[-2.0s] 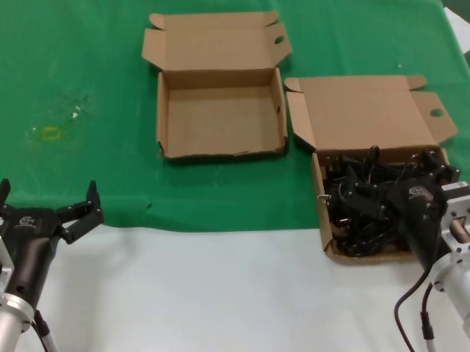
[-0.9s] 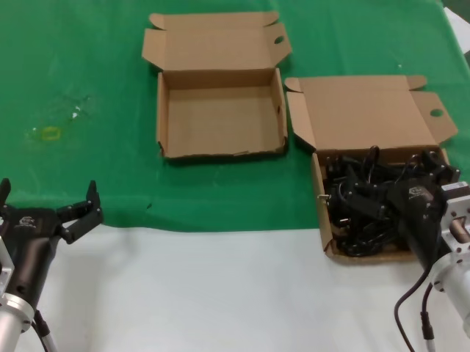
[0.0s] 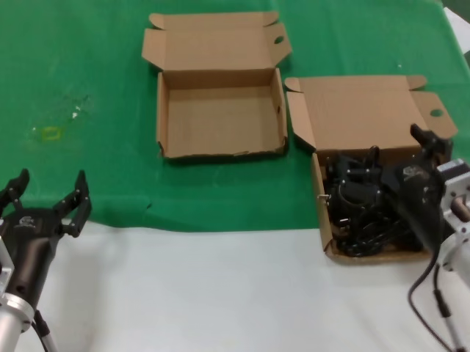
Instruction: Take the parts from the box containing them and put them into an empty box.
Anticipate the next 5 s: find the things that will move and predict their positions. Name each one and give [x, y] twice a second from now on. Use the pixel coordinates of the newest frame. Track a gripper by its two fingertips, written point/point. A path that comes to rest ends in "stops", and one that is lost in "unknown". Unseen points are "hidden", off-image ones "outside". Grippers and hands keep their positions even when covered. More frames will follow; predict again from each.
bundled black power cord: [382, 186] [382, 186] [382, 186] [382, 186] [382, 186] [382, 186] [382, 187] [381, 185] [377, 162] [347, 126] [281, 104]
robot's left gripper: [19, 180]/[77, 179] [36, 176]/[64, 175] [46, 174]/[55, 174] stops
robot's right gripper: [342, 157]/[412, 130] [339, 193]/[380, 128] [398, 214]/[396, 137] [419, 223]/[392, 151] [412, 224]/[383, 158] [406, 218]/[382, 159] [396, 208]/[382, 174] [388, 203]/[381, 186] [391, 171]/[387, 160] [359, 126]/[356, 115] [286, 107]/[283, 96]

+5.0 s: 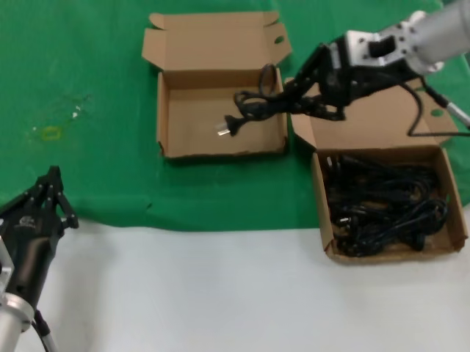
bundled black power cord: [281, 104] [245, 94] [228, 84] [225, 88] [226, 100] [227, 117] [228, 124] stops
robot's left gripper: [48, 174]/[53, 174] [48, 174]/[53, 174] [48, 174]/[53, 174] [48, 174]/[53, 174] [48, 174]/[53, 174] [48, 174]/[53, 174] [45, 174]/[55, 174] [33, 176]/[67, 175] [17, 181]/[79, 179] [7, 185]/[86, 183] [3, 187]/[88, 184]
robot's right gripper: [286, 107]/[283, 96] [246, 100]/[245, 89] [232, 91]/[231, 81] [228, 95]/[228, 85] [226, 97]/[226, 84] [231, 107]/[230, 78] [228, 123]/[229, 74] [195, 169]/[210, 108] [184, 186]/[217, 130] [211, 184]/[260, 141] [274, 176]/[335, 149]

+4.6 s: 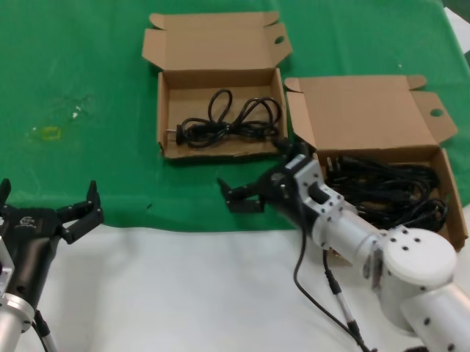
robot's right gripper: [221, 182]/[273, 142] [290, 175]/[353, 151] [348, 171]/[419, 156] stops

